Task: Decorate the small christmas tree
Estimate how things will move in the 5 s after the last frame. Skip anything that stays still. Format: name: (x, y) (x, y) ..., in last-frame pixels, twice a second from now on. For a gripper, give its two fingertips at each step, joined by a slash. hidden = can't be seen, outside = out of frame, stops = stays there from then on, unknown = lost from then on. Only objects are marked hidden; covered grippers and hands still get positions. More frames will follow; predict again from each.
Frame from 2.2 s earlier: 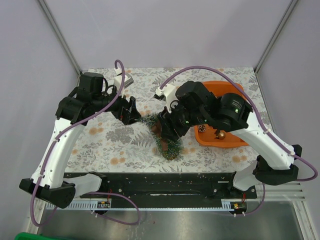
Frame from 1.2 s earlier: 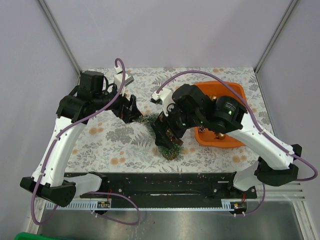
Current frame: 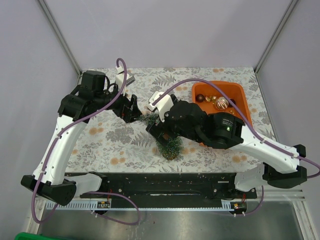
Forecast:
gold berry sprig with brown ribbon: (166, 131) (165, 129) (164, 129) (164, 131) (165, 132) (165, 131) (166, 131) (165, 131) (161, 136) (151, 139) (151, 139)
robot's left gripper: (133, 106)/(144, 116) (134, 106)/(144, 116) (134, 105)/(144, 116) (133, 105)/(144, 115) (117, 91)/(130, 107) (124, 113)/(133, 130) (124, 112)/(135, 124) (135, 114)/(145, 121) (139, 114)/(149, 121) (138, 112)/(148, 120) (130, 108)/(144, 115)
robot's right gripper: (154, 132)/(167, 114) (144, 131)/(156, 109) (139, 136)/(147, 111) (136, 132)/(144, 106) (144, 133)/(153, 114) (144, 132)/(152, 111) (137, 139)/(142, 119) (131, 139)/(134, 119) (124, 138)/(127, 118) (146, 137)/(152, 117) (154, 129)/(164, 110)

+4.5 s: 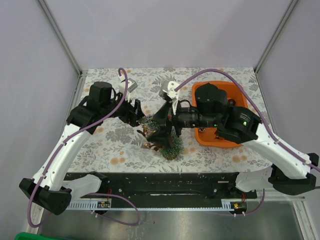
robot's left gripper: (138, 112)/(148, 119) (129, 107)/(143, 114) (116, 104)/(133, 109) (108, 94)/(126, 98) (114, 97)/(131, 102) (119, 99)/(134, 104) (119, 99)/(134, 105) (118, 100)/(133, 106) (118, 100)/(133, 106) (123, 99)/(134, 111) (127, 103)/(135, 118)
robot's right gripper: (147, 137)/(153, 117) (155, 128)/(164, 110) (170, 109)/(186, 93) (213, 62)/(232, 66) (217, 108)/(229, 115) (214, 113)/(225, 121) (214, 113)/(223, 119) (215, 117)/(221, 121) (218, 99)/(225, 103) (204, 91)/(210, 94) (194, 96)/(197, 96)

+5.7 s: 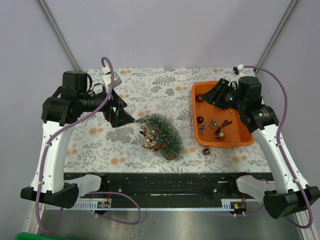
frosted pine cone: (213, 124) (213, 124) (213, 124) (213, 124) (213, 124) (210, 116) (203, 100) (189, 95) (168, 102) (140, 115) (105, 128)
robot's left gripper: (127, 105)/(135, 119) (126, 105)/(134, 119) (126, 106)/(135, 120) (126, 107)/(135, 120) (126, 107)/(135, 120) (126, 107)/(135, 120) (126, 107)/(135, 120) (129, 108)/(136, 121) (132, 104)/(134, 124) (136, 112)/(138, 128) (135, 114)/(137, 131)
robot's right gripper: (202, 96)/(208, 99) (211, 119)/(220, 123) (214, 119)/(224, 124) (211, 121)/(220, 125) (212, 120)/(219, 124) (214, 112)/(219, 115) (206, 94)/(210, 97) (190, 91)/(193, 91) (176, 95)/(179, 94) (168, 99)/(169, 99) (169, 96)/(172, 95)

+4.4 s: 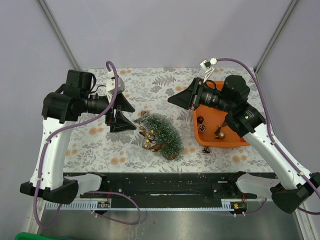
frosted pine cone: (145, 114) (109, 126) (73, 139) hidden hidden hidden hidden hidden hidden hidden hidden
small shiny dark brown bauble: (200, 119) (200, 119) (200, 119) (200, 119) (201, 120) (201, 121) (203, 119) (205, 115) (200, 88) (173, 84) (147, 97)
robot's left gripper: (135, 111)/(137, 127) (135, 114)/(138, 131) (125, 103)/(131, 120) (122, 101)/(129, 116) (122, 102)/(130, 116) (122, 102)/(130, 116) (122, 103)/(130, 117) (122, 103)/(130, 117) (125, 118)/(133, 128) (127, 118)/(135, 127) (128, 119)/(136, 128)
robot's right gripper: (168, 99)/(170, 98) (168, 97)/(170, 96) (205, 80)/(217, 85) (199, 116)/(211, 121) (198, 120)/(207, 123) (200, 120)/(206, 122) (200, 121)/(207, 125) (202, 121)/(208, 124) (202, 82)/(209, 85) (170, 84)/(176, 83) (142, 100)/(147, 96)

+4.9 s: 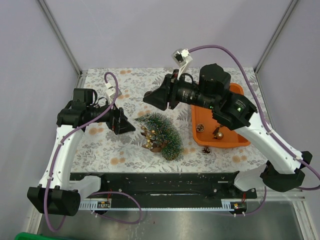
small shiny dark brown bauble: (149, 95) (137, 105) (130, 111) (130, 111) (130, 112) (133, 111) (137, 111) (138, 107) (131, 104) (126, 106) (123, 112)
robot's right gripper: (144, 98)/(149, 95) (133, 109)/(138, 104) (125, 115)/(130, 110) (124, 115)/(129, 111) (126, 116)/(131, 111) (127, 114)/(133, 110) (134, 113)/(140, 109) (134, 110)/(140, 106) (128, 107)/(134, 102) (121, 110)/(127, 105) (118, 116)/(124, 111)

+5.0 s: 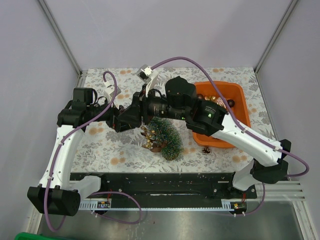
small shiny dark brown bauble: (123, 113) (127, 115) (129, 113) (127, 114) (129, 113) (132, 112) (134, 110) (141, 109) (146, 109) (148, 115) (147, 125)
robot's right gripper: (119, 117)/(124, 112) (122, 119)/(128, 114) (125, 117)/(130, 111) (123, 118)/(129, 112) (122, 117)/(128, 112) (124, 116)/(130, 110) (130, 113)/(136, 108) (137, 111)/(143, 106) (142, 111)/(148, 107) (147, 110)/(154, 106) (147, 112)/(156, 106)

